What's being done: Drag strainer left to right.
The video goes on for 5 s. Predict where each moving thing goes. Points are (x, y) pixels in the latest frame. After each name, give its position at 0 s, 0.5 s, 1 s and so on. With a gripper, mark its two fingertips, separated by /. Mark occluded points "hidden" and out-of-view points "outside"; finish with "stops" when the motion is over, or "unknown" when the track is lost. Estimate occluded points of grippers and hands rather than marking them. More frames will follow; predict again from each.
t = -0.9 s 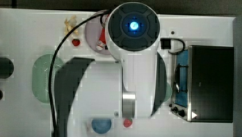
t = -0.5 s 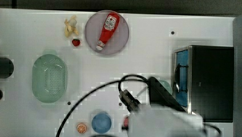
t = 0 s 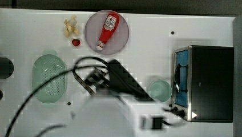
green oval strainer: (50, 78) (50, 78) (50, 78) (51, 78) (64, 78) (72, 79) (85, 77) (105, 76) (121, 75) (128, 75) (128, 75)
gripper: (124, 101)/(103, 77) (69, 94)/(59, 76) (43, 101)/(38, 84) (61, 91)/(60, 76) (72, 87)/(73, 73) (78, 90)/(79, 75) (95, 90)/(96, 74) (117, 88)/(119, 73) (131, 88)/(132, 74) (140, 87)/(141, 72) (138, 93)/(135, 77)

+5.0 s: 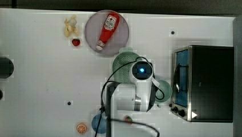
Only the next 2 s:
gripper: (139, 92)/(136, 77) (142, 82)/(129, 63) (158, 95)/(137, 72) (151, 94)/(131, 74) (151, 96)/(132, 77)

